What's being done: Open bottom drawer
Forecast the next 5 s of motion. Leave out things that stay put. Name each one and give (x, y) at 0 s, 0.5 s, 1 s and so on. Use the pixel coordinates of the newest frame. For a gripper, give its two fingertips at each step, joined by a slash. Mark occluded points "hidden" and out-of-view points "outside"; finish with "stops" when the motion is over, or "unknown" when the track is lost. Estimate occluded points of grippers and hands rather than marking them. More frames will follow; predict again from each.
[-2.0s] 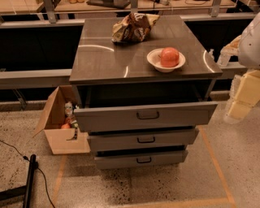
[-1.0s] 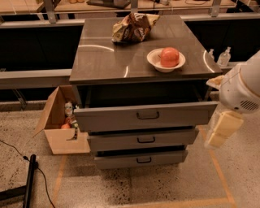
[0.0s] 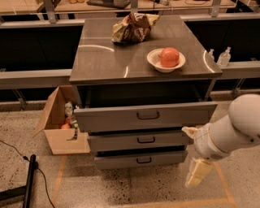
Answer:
robot gripper: (182, 129)/(189, 186) (173, 137)/(184, 193) (170, 141)/(179, 197) (172, 148)/(178, 198) (171, 155)/(177, 199) (170, 157)/(178, 199) (169, 157)/(178, 199) (167, 157)/(175, 197) (164, 156)/(174, 194) (162, 155)/(172, 190) (160, 154)/(171, 186)

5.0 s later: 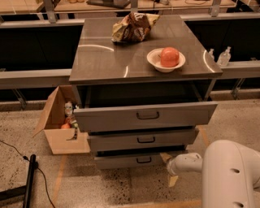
robot gripper: (160, 154)/(171, 186) (160, 150)/(170, 182) (159, 147)/(169, 178) (161, 147)/(169, 176) (162, 147)/(170, 175) (162, 147)/(170, 175) (162, 147)/(170, 175) (162, 148)/(170, 175) (161, 149)/(168, 173) (161, 152)/(165, 168) (162, 157)/(165, 167)

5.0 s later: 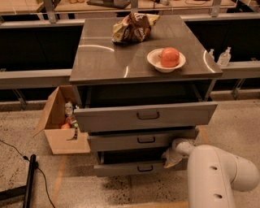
robot gripper: (162, 157)/(165, 167) (163, 158)/(165, 165) (165, 158)/(166, 162) (164, 156)/(166, 164) (165, 156)/(167, 162) (165, 156)/(167, 161) (165, 156)/(167, 160) (164, 157)/(166, 161) (162, 157)/(164, 161) (161, 160)/(164, 164) (161, 164)/(164, 168)

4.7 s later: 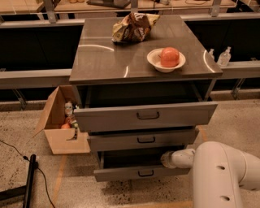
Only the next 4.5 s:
grey drawer with black handle: (142, 165) (142, 167) (143, 170) (143, 173) (143, 175) (144, 179) (145, 183) (145, 185) stops
robot gripper: (161, 160)/(163, 165) (162, 166)/(164, 169) (162, 171)/(164, 174) (162, 176)/(164, 179) (162, 181)/(165, 184) (164, 189)/(166, 192) (166, 197)/(168, 200) (169, 200)/(172, 203) (176, 195)/(178, 199) (182, 191)/(184, 194)

